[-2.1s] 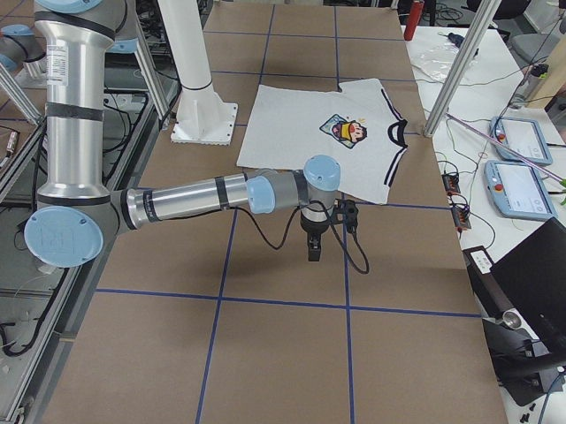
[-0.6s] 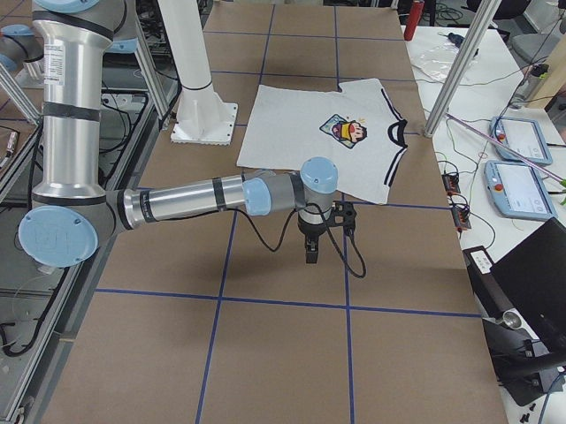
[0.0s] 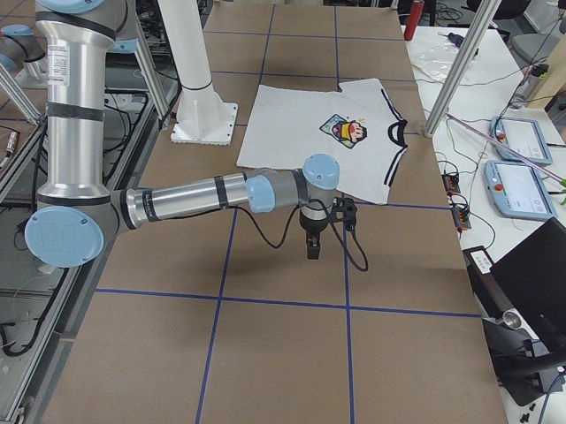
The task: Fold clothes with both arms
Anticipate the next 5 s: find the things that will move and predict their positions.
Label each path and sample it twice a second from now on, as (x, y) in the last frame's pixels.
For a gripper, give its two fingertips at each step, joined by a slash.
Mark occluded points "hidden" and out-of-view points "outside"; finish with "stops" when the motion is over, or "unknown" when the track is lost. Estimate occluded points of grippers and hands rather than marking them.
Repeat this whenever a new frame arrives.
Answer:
robot's left gripper: outside outside outside/(332, 0) outside/(332, 0) outside/(332, 0) outside/(332, 0) outside/(333, 0) outside/(332, 0) outside/(331, 1) outside/(331, 1) (343, 5)/(340, 11)
robot's right gripper: (310, 230)/(312, 256) (333, 203)/(333, 226) (369, 190)/(370, 211) (387, 188)/(385, 208) (388, 190)/(385, 208) (385, 199)/(384, 206) (387, 192)/(387, 192) (378, 149)/(378, 149) (382, 148)/(382, 148) (389, 151)/(389, 152) (385, 138)/(381, 149)

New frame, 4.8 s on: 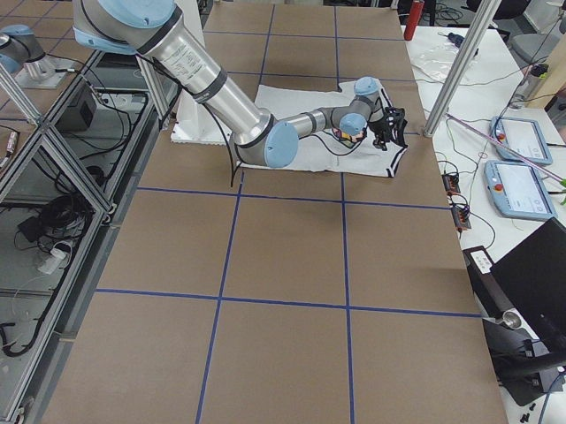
robot's left gripper: outside/(337, 4) (347, 24)/(346, 29) (363, 49)/(364, 54) (376, 57)/(377, 63) (376, 71)/(377, 76) (375, 78)/(376, 82) stops
robot's right gripper: (387, 143)/(385, 150) (374, 128)/(369, 146) (350, 129)/(344, 150) (344, 136)/(336, 158) (343, 141)/(335, 163) stops

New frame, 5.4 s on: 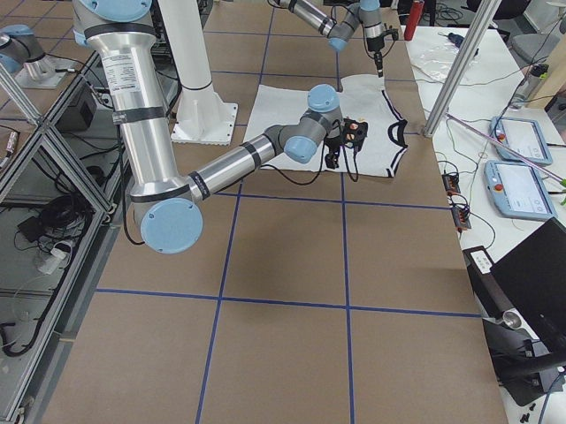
robot's left gripper: (380, 78)/(380, 78) (381, 85)/(382, 85) (388, 93)/(389, 93) (383, 86)/(386, 90) (358, 76)/(359, 77) (343, 66)/(343, 66) (341, 65)/(341, 66) (341, 65)/(341, 66) (340, 66)/(341, 66) (340, 66)/(341, 67) (330, 72)/(332, 73)
robot's right gripper: (344, 144)/(337, 166) (345, 146)/(337, 168) (345, 146)/(337, 168) (346, 140)/(337, 162) (319, 137)/(308, 155) (280, 138)/(268, 152) (257, 148)/(245, 160) (248, 154)/(235, 166) (244, 158)/(235, 166) (242, 161)/(236, 166) (238, 160)/(238, 161)

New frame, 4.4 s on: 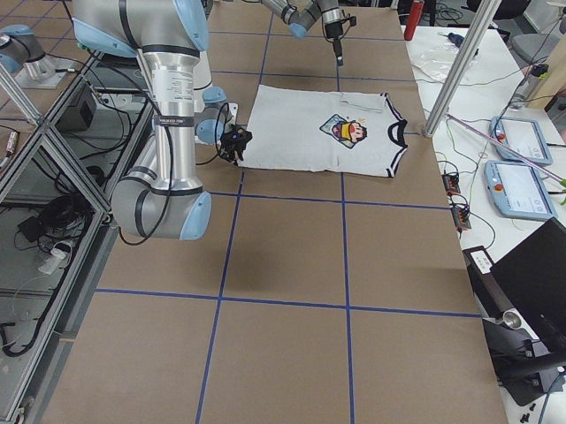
white printed T-shirt: (321, 132) (321, 131) (322, 131) (322, 131) (322, 131) (322, 131) (322, 131) (322, 130) (325, 130) (329, 130) (333, 131)
robot's left gripper: (340, 66)/(341, 67) (334, 70)/(336, 71) (303, 74)/(306, 77) (278, 73)/(280, 79) (260, 78)/(264, 86) (258, 81)/(262, 89) (259, 86)/(261, 88) (260, 86)/(260, 86) (252, 76)/(252, 77) (253, 66)/(254, 66) (301, 66)/(301, 66)
robot's right gripper: (242, 160)/(236, 166) (238, 161)/(238, 161) (238, 156)/(238, 156) (238, 154)/(238, 154) (238, 154)/(238, 154) (238, 154)/(238, 155) (238, 154)/(238, 155) (238, 153)/(238, 153) (232, 149)/(232, 149) (242, 140)/(242, 140) (291, 134)/(291, 134)

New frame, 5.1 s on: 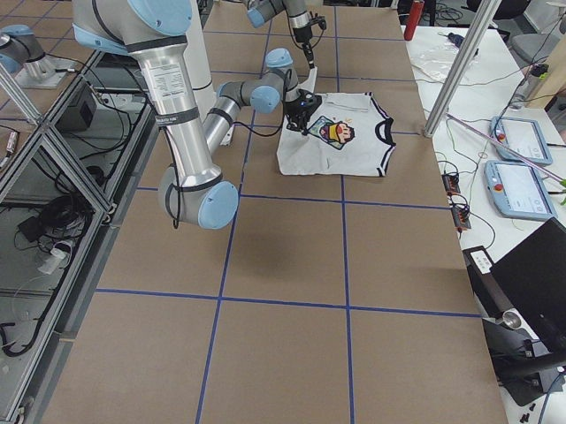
white printed T-shirt: (334, 131) (339, 132) (345, 133) (349, 133) stops
robot's left gripper: (311, 69)/(311, 69) (344, 78)/(344, 78) (358, 82)/(358, 83) (365, 84)/(365, 84) (366, 85)/(366, 85) (367, 83)/(367, 83) (372, 72)/(374, 76) stops
robot's right gripper: (304, 135)/(304, 135) (339, 144)/(339, 144) (364, 161)/(364, 161) (373, 173)/(373, 173) (381, 171)/(381, 171) (385, 166)/(383, 168) (378, 145)/(369, 159) (343, 155)/(330, 171) (328, 163)/(314, 177) (323, 165)/(310, 178) (320, 166)/(312, 174)

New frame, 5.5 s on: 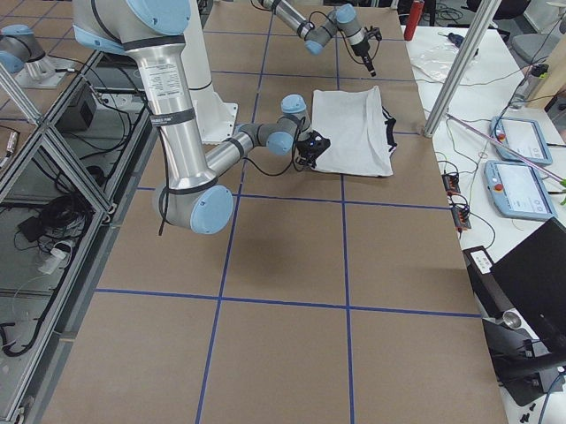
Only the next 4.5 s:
white printed T-shirt: (352, 133) (323, 141) (295, 149) (288, 150) (286, 151) (286, 151) (287, 150) (295, 142) (303, 135) (310, 129)
robot's left gripper: (372, 72)/(374, 76) (365, 73)/(366, 77) (335, 72)/(337, 73) (304, 76)/(307, 76) (292, 82)/(298, 83) (285, 92)/(291, 97) (286, 99)/(292, 104) (290, 102)/(293, 105) (309, 95)/(309, 95) (353, 92)/(353, 92)
robot's right gripper: (314, 167)/(313, 167) (281, 156)/(281, 157) (233, 148)/(233, 148) (214, 145)/(210, 147) (259, 117)/(243, 127) (297, 110)/(279, 124) (307, 117)/(289, 132) stops

